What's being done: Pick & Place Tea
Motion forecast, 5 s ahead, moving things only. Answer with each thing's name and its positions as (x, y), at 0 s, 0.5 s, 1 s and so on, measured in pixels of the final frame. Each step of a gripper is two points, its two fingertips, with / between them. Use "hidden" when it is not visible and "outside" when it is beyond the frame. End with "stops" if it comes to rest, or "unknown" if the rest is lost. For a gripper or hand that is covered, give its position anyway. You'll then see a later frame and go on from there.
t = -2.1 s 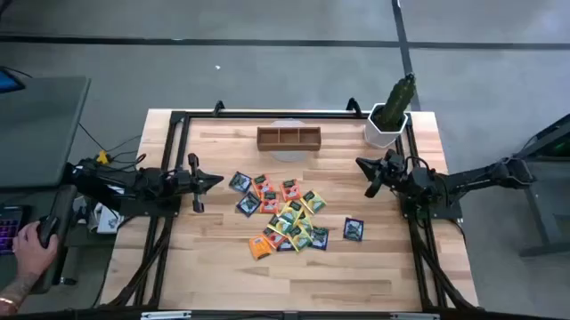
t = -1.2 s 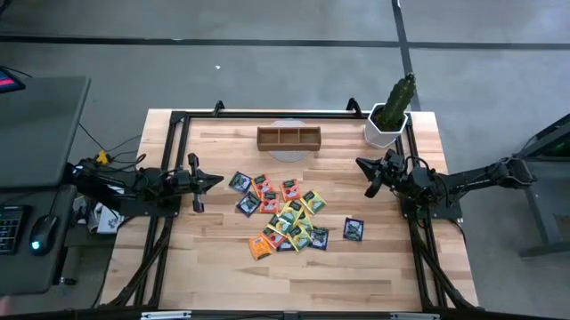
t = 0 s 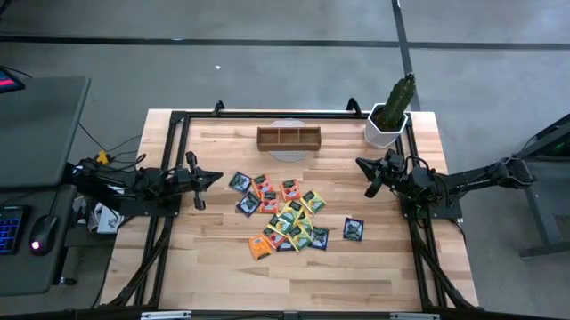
robot's left gripper: (224, 175)/(224, 175) (223, 172)/(223, 172) (224, 175)/(224, 175) (224, 172)/(225, 175) (228, 173)/(230, 181) (247, 185)/(247, 193) (271, 196)/(270, 204) (271, 212)/(269, 219) (274, 209)/(273, 216) (296, 205)/(295, 211) (313, 201)/(311, 208)
robot's right gripper: (355, 160)/(355, 159) (355, 160)/(355, 159) (355, 160)/(355, 160) (351, 169)/(351, 168) (346, 177)/(346, 176) (334, 189)/(335, 188) (334, 187)/(334, 186) (326, 195)/(326, 194) (314, 199)/(315, 198) (319, 191)/(320, 190) (330, 185)/(330, 185)

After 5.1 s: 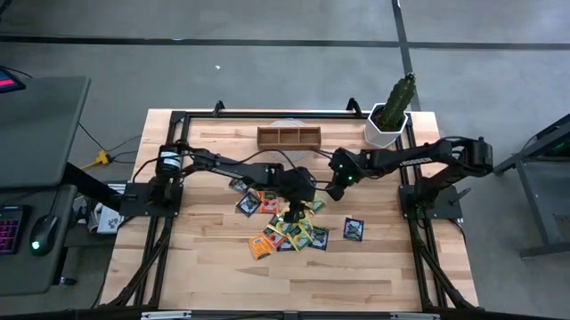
robot's left gripper: (312, 202)/(311, 209) (311, 204)/(311, 204) (317, 207)/(317, 207) (317, 205)/(317, 205) (314, 206)/(314, 206) (304, 209)/(304, 209) stops
robot's right gripper: (332, 184)/(332, 184) (333, 180)/(333, 180) (332, 180)/(332, 180) (332, 179)/(333, 178) (332, 179)/(333, 178) (325, 186)/(325, 185) (321, 188)/(325, 185) (315, 191)/(320, 187) (310, 195)/(314, 192) stops

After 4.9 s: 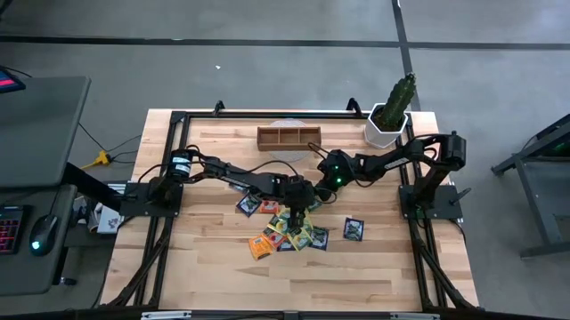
yellow-green tea packet: (310, 201) (311, 199) (309, 182) (309, 153) (295, 131) (287, 126) (289, 128) (289, 130) (289, 132) stops
robot's left gripper: (302, 209)/(302, 209) (296, 200)/(296, 201) (290, 174)/(290, 176) (282, 171)/(282, 173) (259, 161)/(259, 162) (252, 158)/(251, 159) (252, 158)/(252, 160) (253, 159)/(252, 160) (253, 160)/(253, 161) (256, 167)/(256, 168) (261, 184)/(261, 185)
robot's right gripper: (312, 192)/(312, 192) (314, 190)/(314, 190) (310, 177)/(310, 177) (313, 146)/(313, 146) (296, 128)/(296, 128) (288, 122)/(288, 122) (292, 123)/(292, 123) (292, 124)/(292, 124) (292, 124)/(294, 121) (283, 133)/(285, 127) (288, 175)/(288, 174)

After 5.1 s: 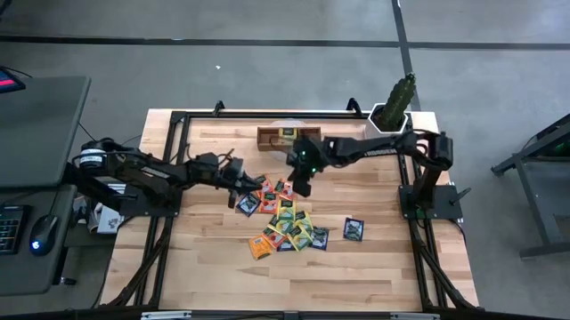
robot's left gripper: (263, 188)/(262, 189) (264, 203)/(264, 204) (262, 220)/(262, 221) (260, 225)/(260, 226) (259, 225)/(259, 226) (264, 221)/(264, 222) (266, 218)/(267, 222) (266, 222)/(269, 226) (272, 222)/(275, 226) (270, 220)/(272, 225) (268, 216)/(270, 220)
robot's right gripper: (288, 181)/(288, 181) (291, 205)/(291, 205) (292, 218)/(292, 218) (287, 227)/(287, 227) stops

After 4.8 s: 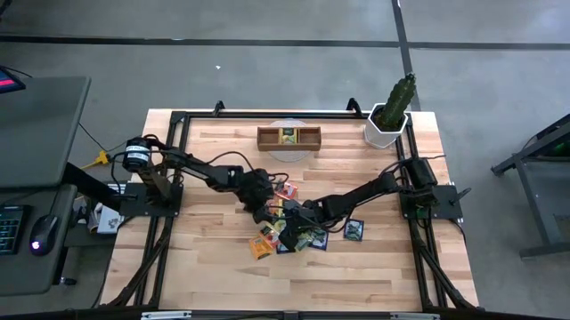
yellow-green tea packet: (278, 224) (278, 224) (276, 222) (276, 222) (277, 222) (277, 222) (275, 216) (276, 195) (282, 167) (287, 139) (288, 134)
robot's left gripper: (268, 214)/(271, 219) (268, 215)/(271, 220) (268, 217)/(271, 222) (269, 219)/(270, 221) (269, 220)/(269, 220) (269, 220)/(269, 220) (265, 214)/(265, 214) (267, 173)/(267, 173) (273, 137)/(273, 137) (281, 117)/(281, 117) (285, 123)/(285, 123)
robot's right gripper: (289, 228)/(289, 228) (289, 228)/(289, 228) (285, 224)/(285, 224) (283, 223)/(283, 223) (283, 223)/(283, 223) (285, 216)/(285, 216) (307, 199)/(308, 196) (320, 196)/(322, 193) (340, 180)/(342, 178) (366, 165)/(368, 162) (376, 158)/(378, 156)

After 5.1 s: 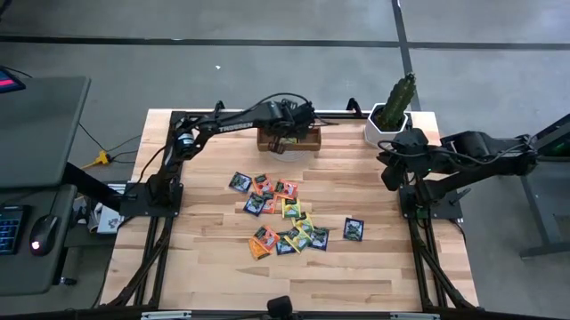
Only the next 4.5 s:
robot's left gripper: (284, 125)/(284, 125) (284, 129)/(284, 129) (287, 130)/(287, 133) (282, 118)/(281, 127) (271, 130)/(271, 134) (262, 183)/(262, 185) (277, 217)/(277, 219) (280, 228)/(279, 230) stops
robot's right gripper: (376, 158)/(378, 155) (376, 157)/(379, 155) (376, 157)/(378, 154) (374, 159)/(376, 157) (359, 172)/(359, 171) (322, 202)/(322, 202) (306, 239)/(306, 239) stops

